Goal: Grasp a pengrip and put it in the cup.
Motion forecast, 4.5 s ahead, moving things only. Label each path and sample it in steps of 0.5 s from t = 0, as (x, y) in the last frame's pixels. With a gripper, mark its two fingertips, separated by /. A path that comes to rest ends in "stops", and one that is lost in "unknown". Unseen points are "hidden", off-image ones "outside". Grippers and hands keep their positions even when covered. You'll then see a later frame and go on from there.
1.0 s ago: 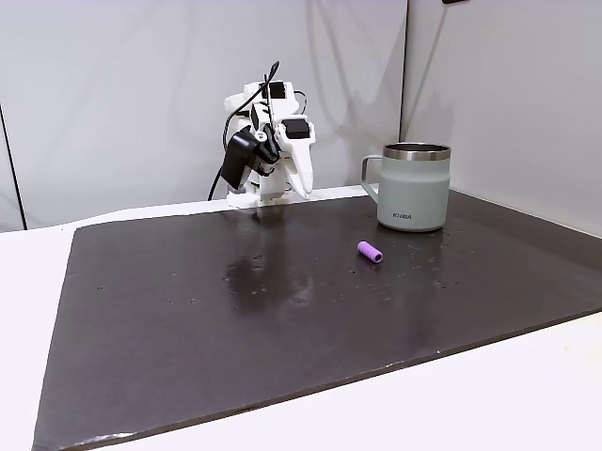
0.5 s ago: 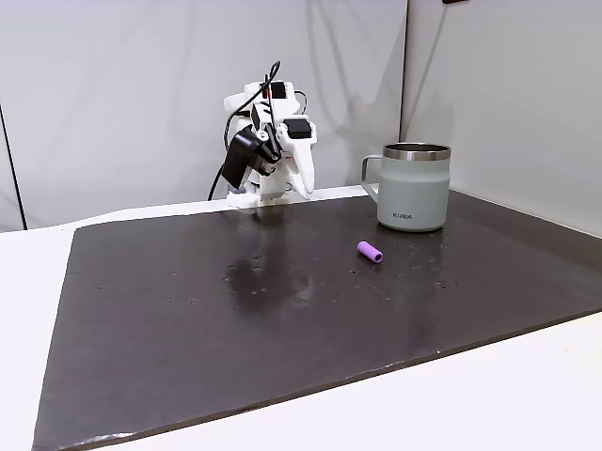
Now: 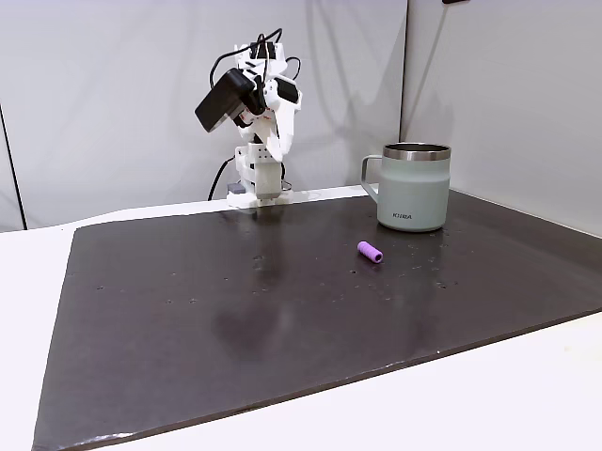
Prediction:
purple pen grip: (370, 252) (370, 252) (370, 252) (370, 252) (371, 252) (375, 251) (366, 246) (345, 191) (353, 119) (388, 117)
white robot gripper: (279, 160)/(285, 154) (256, 151)/(263, 148) (282, 177)/(303, 175) (310, 216)/(351, 214) (330, 247)/(375, 246) (350, 254)/(392, 254) (351, 250)/(377, 250) (336, 195)/(353, 194) (345, 125)/(361, 122) (381, 122)/(395, 119)

